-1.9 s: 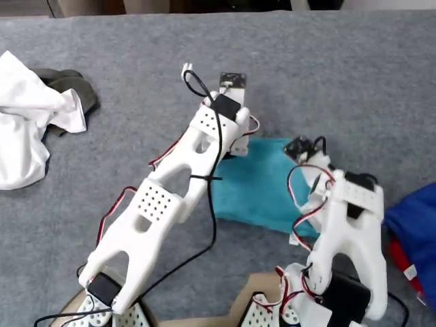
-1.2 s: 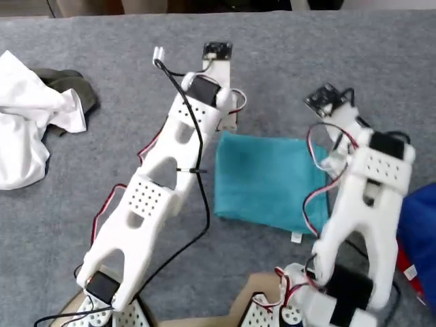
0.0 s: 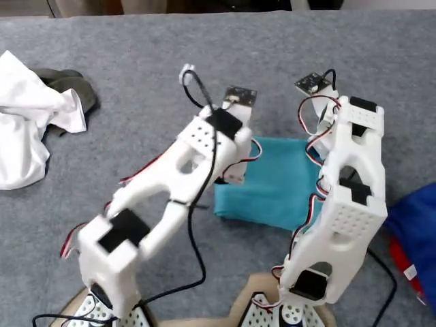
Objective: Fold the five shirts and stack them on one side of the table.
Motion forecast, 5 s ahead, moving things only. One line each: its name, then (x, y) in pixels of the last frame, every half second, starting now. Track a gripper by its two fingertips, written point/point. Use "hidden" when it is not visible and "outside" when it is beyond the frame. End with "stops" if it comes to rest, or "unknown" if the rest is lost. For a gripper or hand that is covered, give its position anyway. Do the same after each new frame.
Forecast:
teal shirt: (270, 183) (270, 183) (269, 183) (268, 183) (268, 183) (268, 183) (268, 183) (268, 182) (268, 182) (267, 180) (286, 175)
left gripper: (218, 187)/(211, 184) (222, 215)/(217, 213) (216, 205)/(210, 202) (197, 176)/(191, 174) (169, 135)/(163, 134) (110, 140)/(105, 140) (102, 146)/(97, 146) stops
right gripper: (320, 154)/(327, 151) (320, 154)/(327, 151) (319, 152)/(326, 149) (324, 171)/(332, 167) (334, 204)/(343, 199) (315, 217)/(337, 222) (292, 199)/(315, 213) (290, 199)/(306, 209) (288, 199)/(298, 206) (291, 196)/(296, 201) (315, 182)/(319, 186)

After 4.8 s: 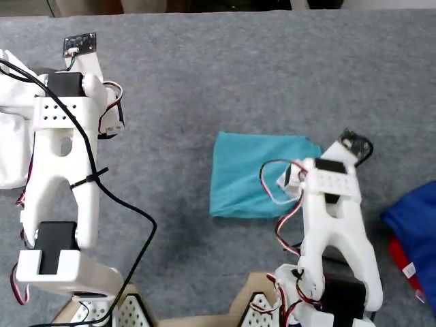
teal shirt: (267, 178) (315, 171) (396, 195) (422, 230) (417, 250) (414, 255) stops
white shirt with cartoon print: (29, 121) (29, 121) (29, 121) (29, 121) (29, 121) (29, 121) (29, 121) (42, 122) (59, 122) (76, 123) (117, 136)
left gripper: (102, 147)/(97, 147) (102, 147)/(97, 147) (98, 137)/(92, 137) (97, 135)/(91, 135) (97, 135)/(91, 135) (59, 131)/(50, 133) outside outside outside (114, 102)/(109, 102) (119, 109)/(111, 111)
right gripper: (297, 191)/(301, 195) (341, 169)/(345, 173) outside outside outside outside (362, 125)/(377, 131) (359, 125)/(375, 130) (355, 125)/(371, 130) (352, 125)/(368, 129) (325, 124)/(342, 124)

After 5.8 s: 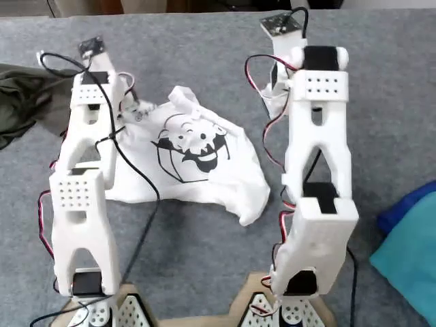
white shirt with cartoon print: (181, 157) (173, 156) (165, 155) (166, 162) (157, 174) (146, 185) stops
left gripper: (127, 120)/(113, 125) (107, 134)/(97, 138) (87, 149)/(80, 150) (88, 182)/(82, 184) (71, 217)/(63, 220) (60, 231)/(45, 239) (60, 214)/(32, 234) (67, 203)/(42, 228) stops
right gripper: (282, 121)/(300, 114) (239, 123)/(257, 114) (196, 125)/(214, 114) (204, 130)/(214, 124) (214, 127)/(222, 122) (223, 130)/(233, 123) (221, 169)/(232, 161) (193, 192)/(208, 184) (193, 185)/(207, 179) (200, 179)/(217, 172) (197, 178)/(213, 173)

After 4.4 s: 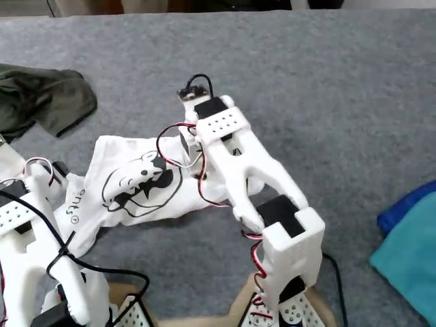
left gripper: (67, 203)/(42, 228) (68, 203)/(44, 228) (68, 203)/(44, 228) (69, 203)/(44, 228) (70, 203)/(45, 229) (72, 202)/(47, 228) (86, 182)/(60, 207) (104, 161)/(78, 187) (111, 156)/(84, 181) stops
right gripper: (202, 178)/(218, 172) (195, 180)/(211, 174) (206, 173)/(219, 169) (202, 149)/(215, 144) (208, 151)/(220, 145) (217, 176)/(230, 170) (225, 184)/(240, 180) (231, 185)/(249, 181) (221, 183)/(241, 179) (210, 178)/(230, 176) (211, 174)/(230, 172)

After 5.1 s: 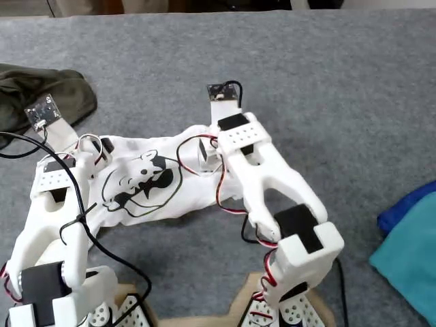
white shirt with cartoon print: (146, 185) (146, 185) (146, 185) (147, 185) (148, 185) (149, 185) (151, 184) (152, 183) (152, 183) (152, 183) (155, 168)
left gripper: (111, 157)/(84, 181) (111, 157)/(84, 181) (111, 157)/(84, 181) (111, 157)/(84, 181) (111, 157)/(84, 181) (86, 123)/(57, 146) (109, 128)/(81, 145) (118, 136)/(93, 147) (115, 137)/(94, 146) (103, 139)/(93, 144) (90, 112)/(85, 115)
right gripper: (211, 173)/(230, 172) (210, 168)/(228, 166) (211, 168)/(222, 167) (219, 168)/(227, 167) (232, 168)/(238, 167) (241, 149)/(247, 147) (253, 146)/(258, 145) (258, 144)/(263, 143) (258, 144)/(263, 143) (258, 144)/(263, 143) (267, 120)/(273, 118)

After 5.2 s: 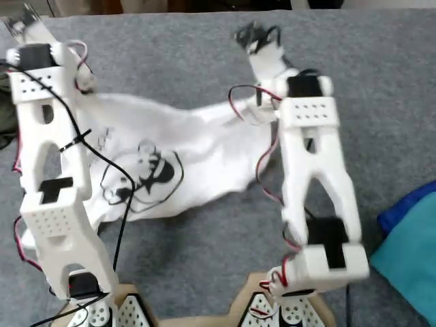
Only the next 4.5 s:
white shirt with cartoon print: (157, 158) (178, 153) (199, 148) (221, 160) (226, 194) (215, 165) (199, 158) (196, 151) (194, 143) (196, 154)
left gripper: (84, 93)/(79, 96) (55, 102)/(48, 103) (25, 110)/(17, 109) (7, 140)/(1, 141) (11, 161)/(7, 162) (47, 140)/(39, 138) (75, 99)/(68, 98) (84, 96)/(77, 96) (94, 92)/(87, 94) (112, 112)/(90, 114)
right gripper: (274, 104)/(279, 101) (322, 63)/(330, 59) (369, 22)/(381, 17) (420, 63)/(431, 62) (433, 81)/(435, 80) (404, 38)/(416, 35) (320, 42)/(328, 38) (310, 42)/(317, 38) (299, 42)/(306, 38) (286, 63)/(308, 52)

